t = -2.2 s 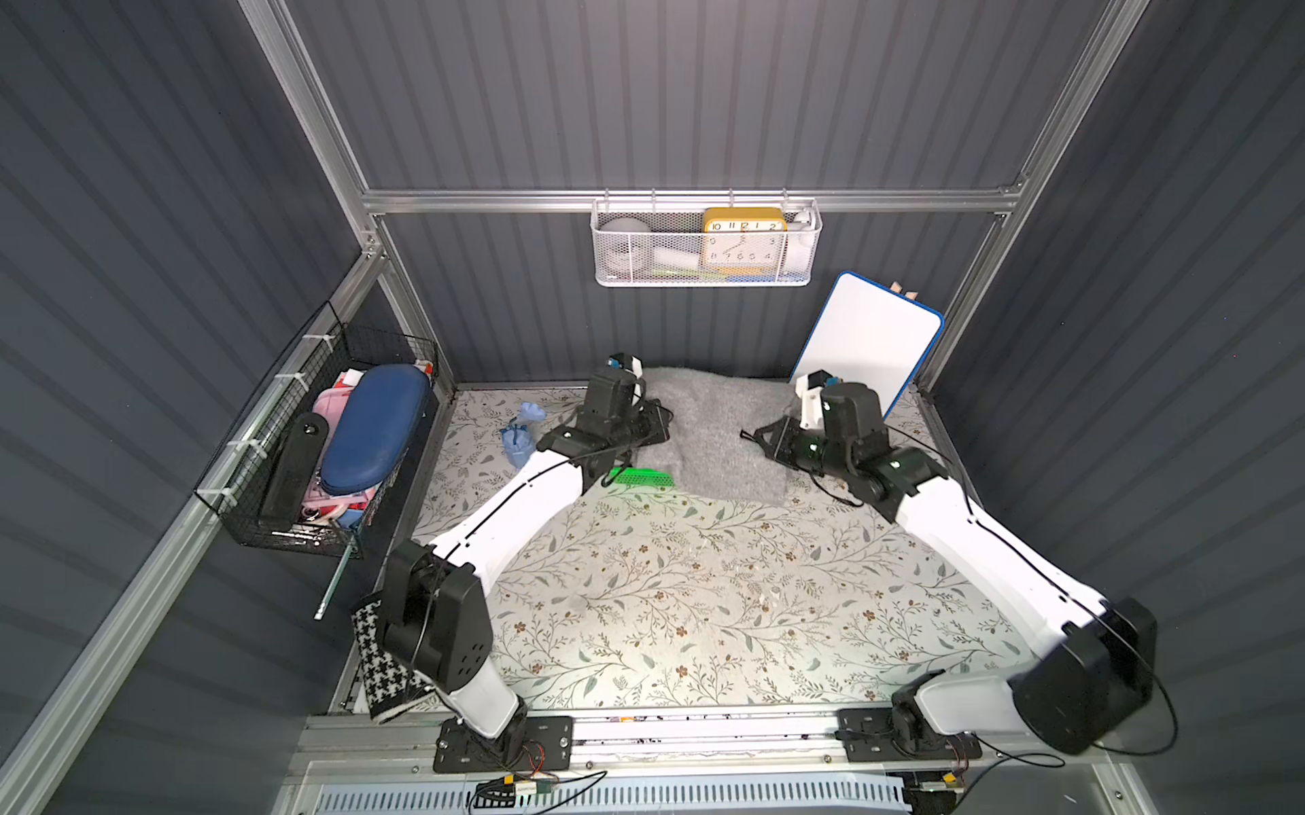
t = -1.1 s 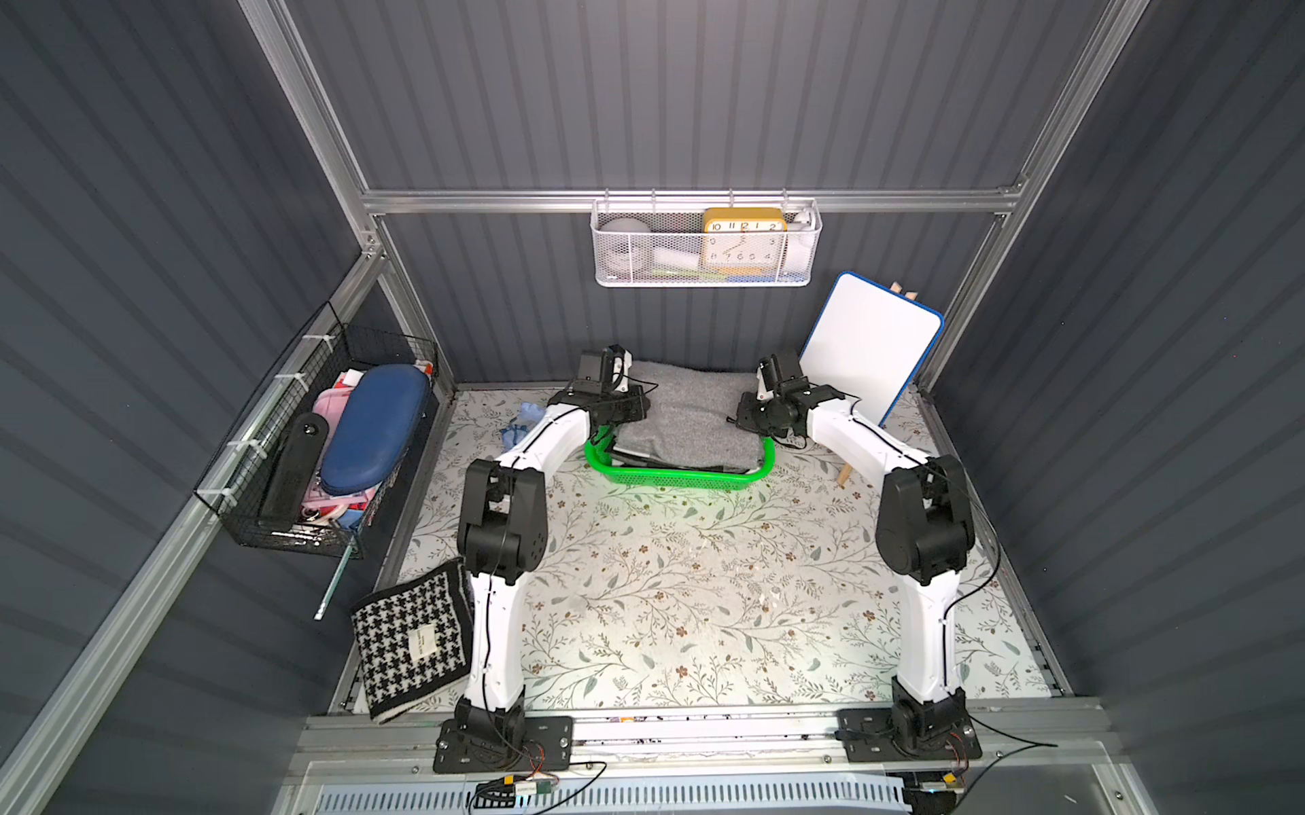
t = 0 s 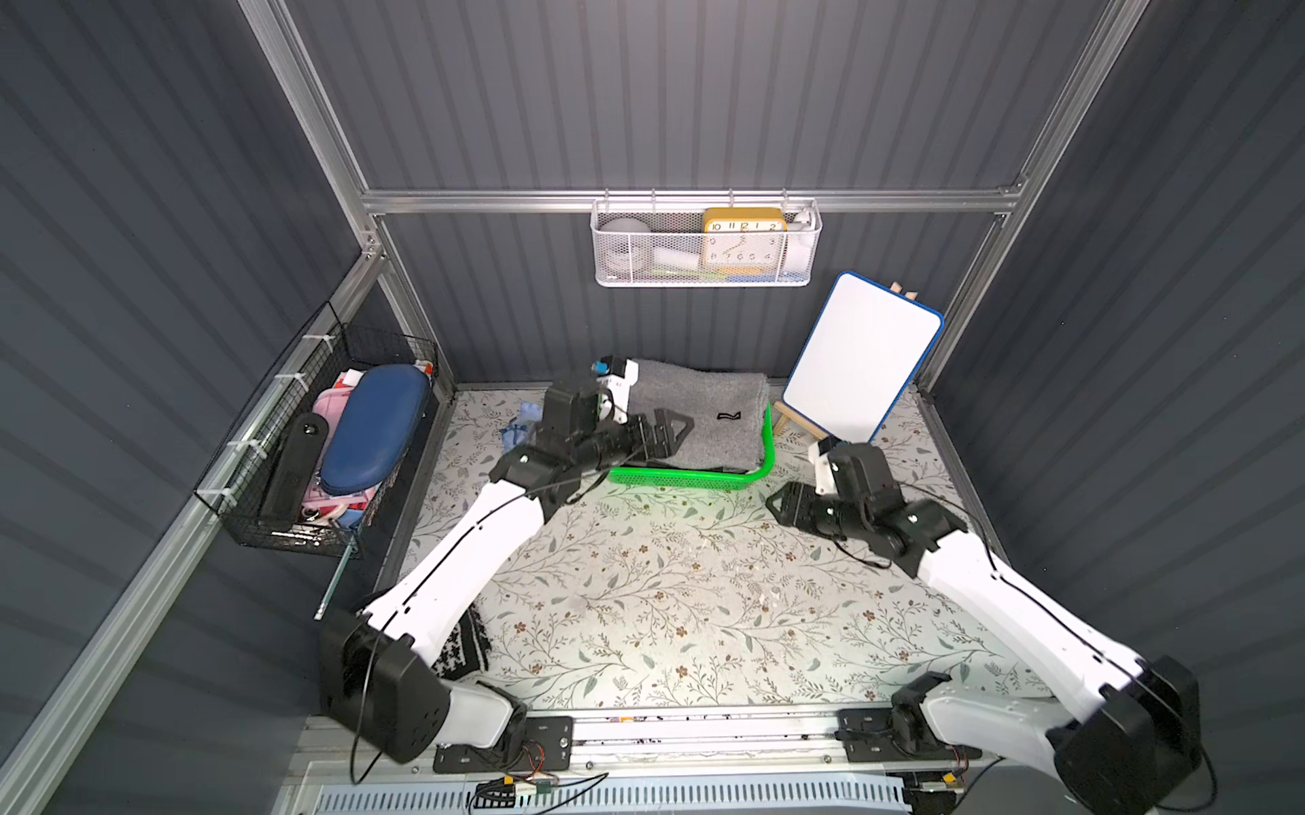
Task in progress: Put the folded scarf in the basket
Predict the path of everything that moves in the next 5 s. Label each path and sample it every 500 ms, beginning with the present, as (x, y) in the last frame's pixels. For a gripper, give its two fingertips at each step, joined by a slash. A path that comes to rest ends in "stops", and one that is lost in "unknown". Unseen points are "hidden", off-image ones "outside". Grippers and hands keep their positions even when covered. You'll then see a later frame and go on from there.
houndstooth folded scarf: (414, 640) (414, 640) (414, 640) (414, 640) (419, 636) (432, 626) (488, 591) (579, 583) (678, 599) (699, 601) (705, 600)
robot's left gripper: (649, 425)/(690, 423) (589, 537)/(633, 522) (518, 576)/(560, 540) (458, 589)/(491, 542) (448, 600)/(470, 561) (470, 580)/(470, 580) (520, 566)/(521, 566) (618, 577)/(618, 576) (740, 606)/(748, 605) (724, 602)/(773, 602) (649, 622)/(695, 603)
robot's right gripper: (767, 503)/(792, 510) (785, 555)/(808, 564) (790, 570)/(813, 582) (788, 572)/(811, 583) (787, 573)/(810, 585) (787, 574)/(810, 586) (784, 574)/(807, 587) (784, 576)/(807, 589) (792, 575)/(814, 589) (798, 575)/(821, 589) (758, 575)/(783, 587)

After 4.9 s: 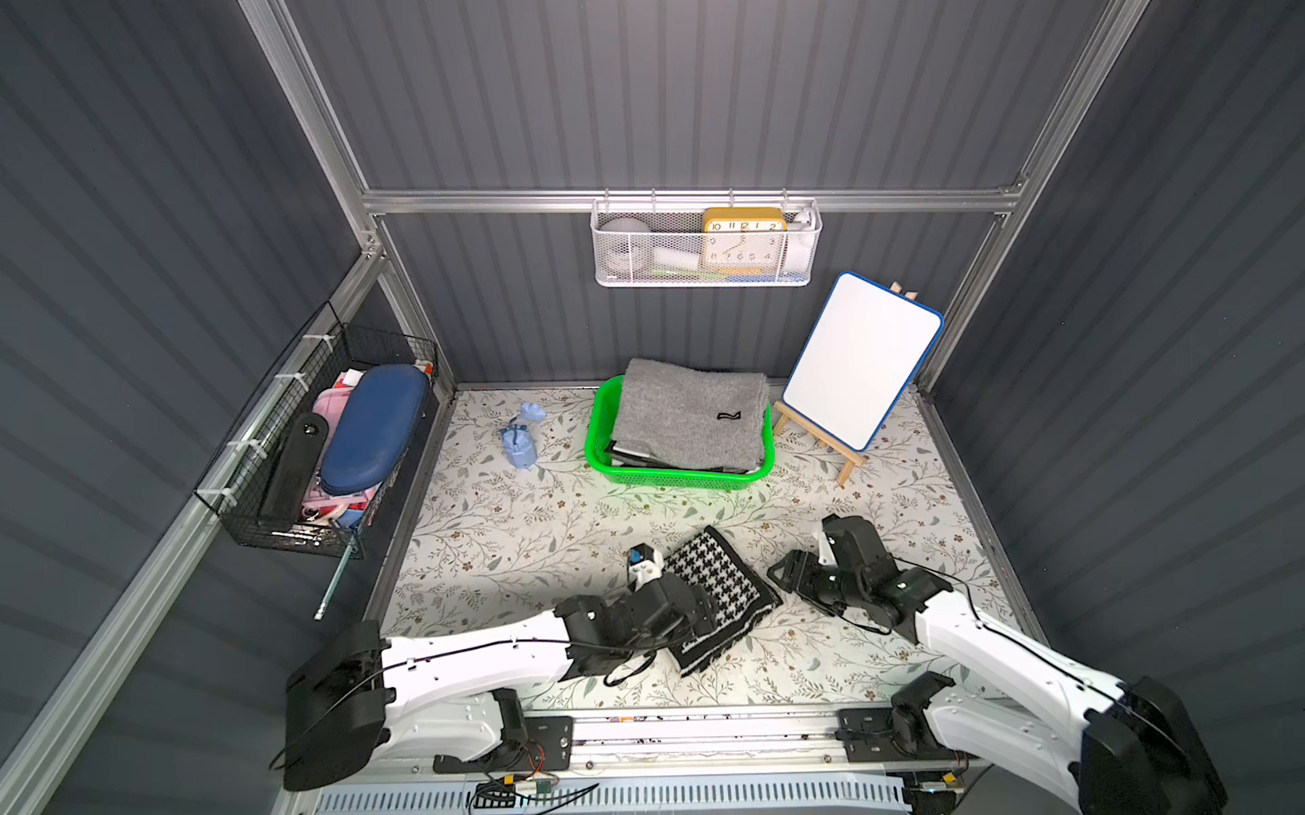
houndstooth folded scarf: (705, 599) (702, 604) (713, 613) (716, 615) (716, 615) (711, 614) (708, 610) (730, 568) (730, 485) (682, 402) (690, 407)
robot's left gripper: (666, 617)/(713, 602) (630, 638)/(670, 612) (631, 609)/(668, 581) (640, 606)/(680, 586) (640, 618)/(677, 601) (660, 612)/(684, 602) (660, 604)/(692, 592) (652, 577)/(689, 564) (642, 571)/(679, 560) (641, 583)/(680, 572) (645, 586)/(685, 578)
robot's right gripper: (769, 574)/(794, 587) (743, 603)/(753, 604) (754, 630)/(775, 632) (760, 586)/(788, 600) (745, 603)/(772, 616) (723, 603)/(749, 613) (730, 609)/(732, 610) (748, 568)/(751, 569) (751, 483)/(754, 483) (690, 387)/(693, 388) (717, 421)/(719, 423)

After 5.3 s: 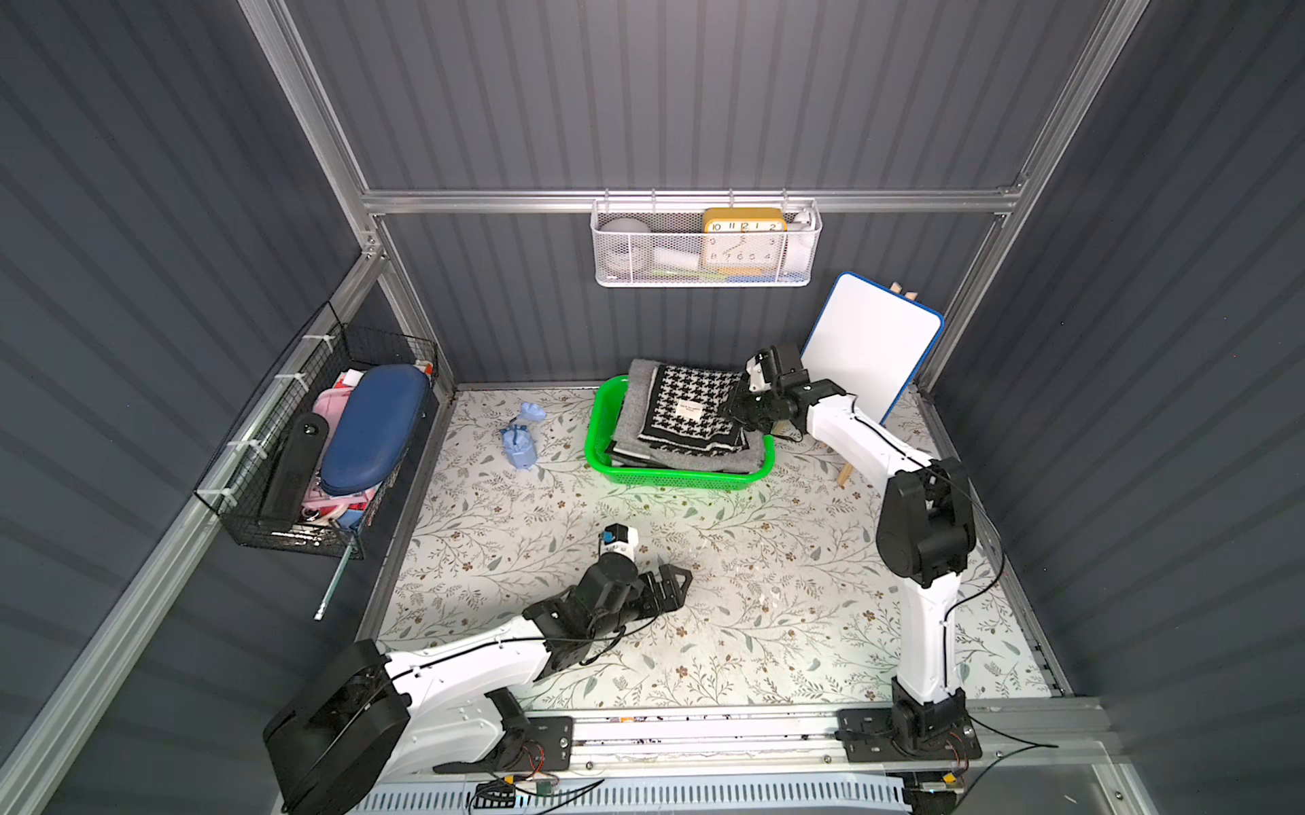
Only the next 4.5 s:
robot's left gripper: (648, 583)/(688, 574) (652, 563)/(692, 554) (644, 501)/(691, 504) (610, 478)/(666, 485) (555, 497)/(611, 498) (509, 488)/(561, 480) (488, 495)/(538, 484) (477, 486)/(528, 477) (498, 471)/(548, 471) (504, 473)/(552, 474)
robot's right gripper: (718, 412)/(723, 414) (728, 415)/(753, 423) (809, 448)/(843, 450) (850, 496)/(903, 504) (849, 510)/(903, 520) (843, 508)/(898, 513) (849, 496)/(902, 503) (842, 489)/(893, 494) stops

